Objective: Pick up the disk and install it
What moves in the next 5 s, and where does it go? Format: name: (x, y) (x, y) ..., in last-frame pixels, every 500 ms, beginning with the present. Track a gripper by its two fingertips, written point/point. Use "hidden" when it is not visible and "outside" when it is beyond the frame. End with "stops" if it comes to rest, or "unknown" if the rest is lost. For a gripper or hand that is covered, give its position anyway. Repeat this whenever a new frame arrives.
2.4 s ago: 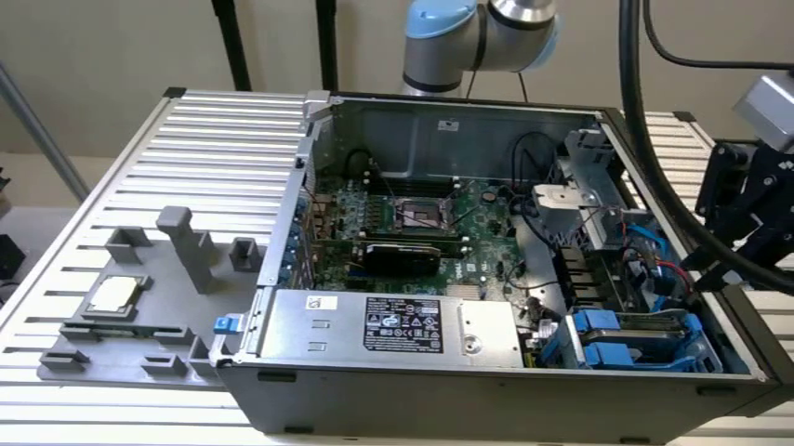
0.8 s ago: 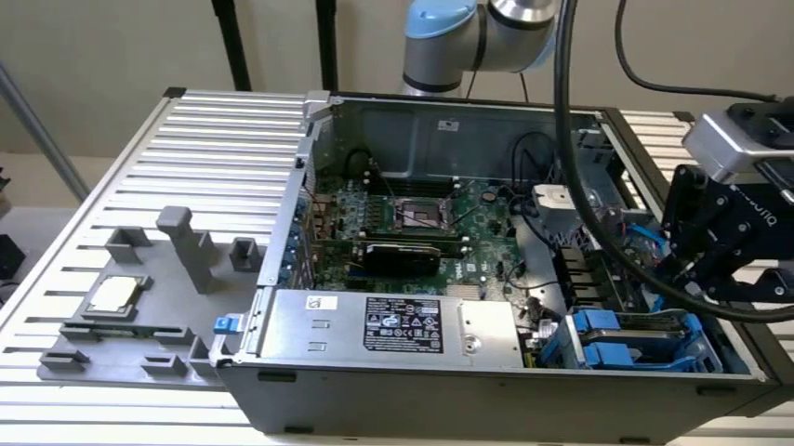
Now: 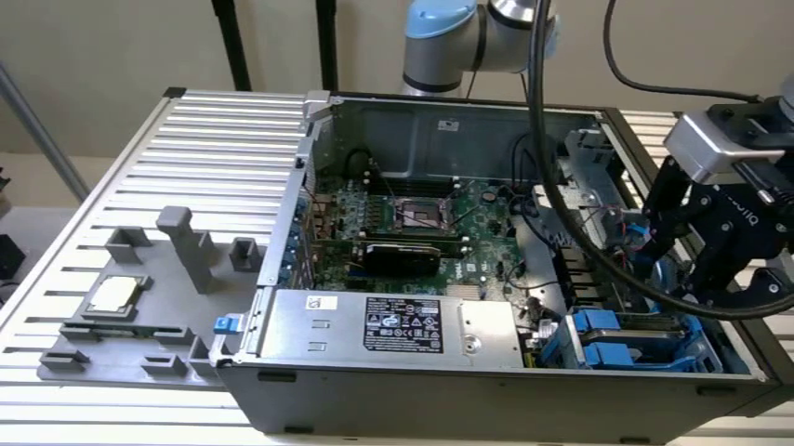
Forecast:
gripper: (646, 238)/(697, 317) (645, 241)/(696, 321) (651, 250)/(703, 333) (658, 255)/(712, 342) (670, 258)/(725, 346) (673, 257)/(727, 346) stops

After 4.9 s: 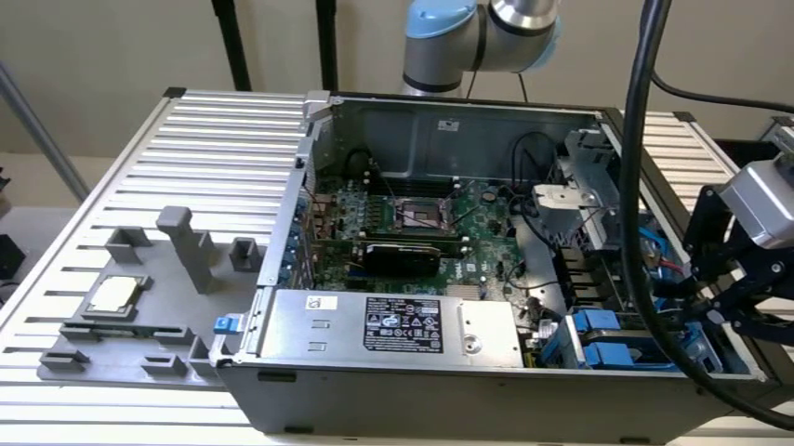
gripper: (675, 253)/(730, 343) (677, 251)/(731, 342) (677, 252)/(731, 342) (692, 301)/(692, 301) (684, 300)/(684, 300) (668, 300)/(668, 300) (665, 301)/(665, 301) (664, 304)/(664, 304) stops

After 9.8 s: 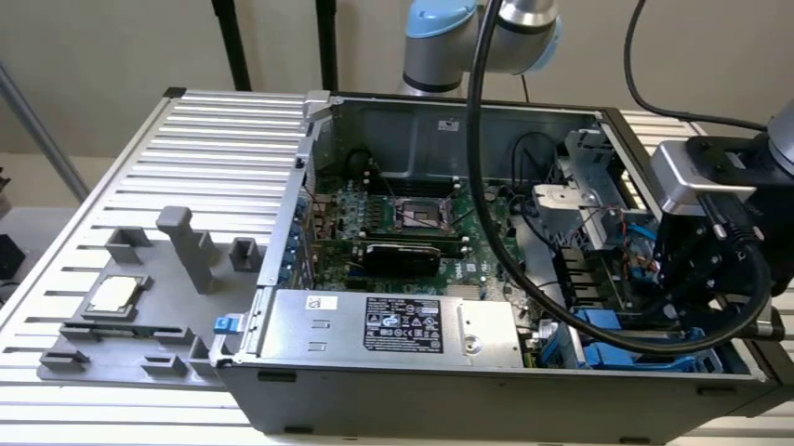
gripper: (660, 310)/(660, 310) (651, 263)/(688, 347) (661, 251)/(700, 336) (674, 234)/(718, 322) (681, 225)/(727, 313) (664, 225)/(707, 313) (662, 225)/(705, 313) (662, 225)/(705, 313) (662, 225)/(705, 313) (661, 221)/(703, 307) (659, 221)/(701, 307)

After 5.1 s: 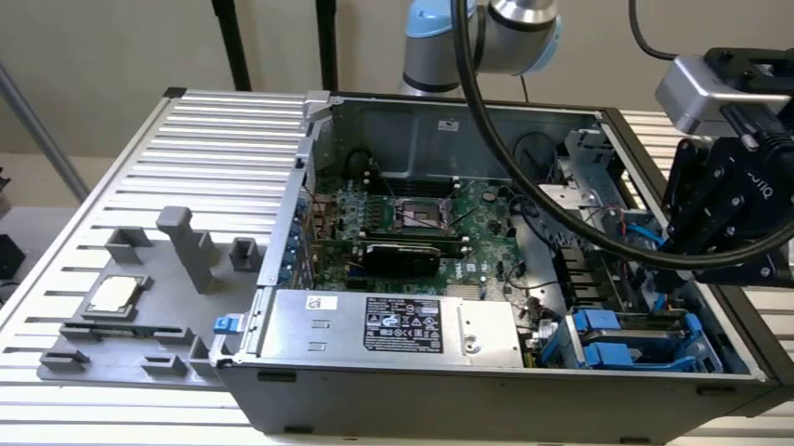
gripper: (659, 222)/(701, 308) (656, 226)/(698, 310) (658, 228)/(699, 311) (660, 228)/(702, 310) (658, 234)/(701, 315) (669, 283)/(669, 283) (661, 283)/(661, 283) (654, 286)/(654, 286) (649, 291)/(649, 291) (648, 295)/(648, 295) (649, 298)/(649, 298)

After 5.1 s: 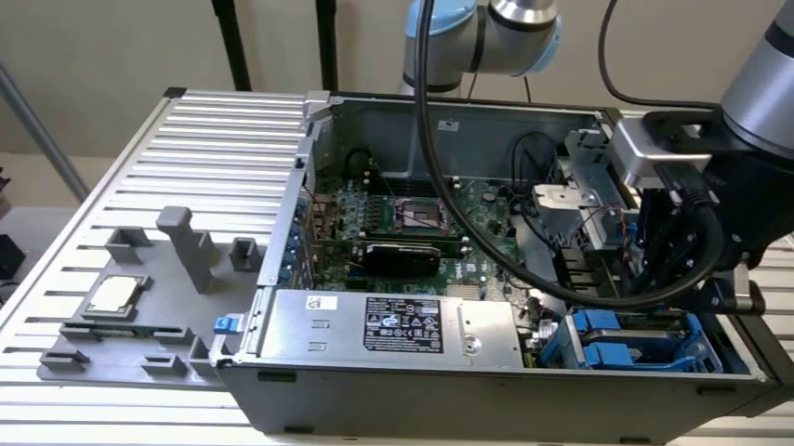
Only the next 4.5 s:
gripper: (649, 298)/(649, 298) (649, 302)/(649, 302) (648, 304)/(648, 304) (647, 306)/(647, 306) (646, 307)/(646, 307) (646, 308)/(646, 308) (645, 308)/(645, 308) (646, 308)/(646, 308) (645, 309)/(645, 309) (633, 264)/(672, 344)

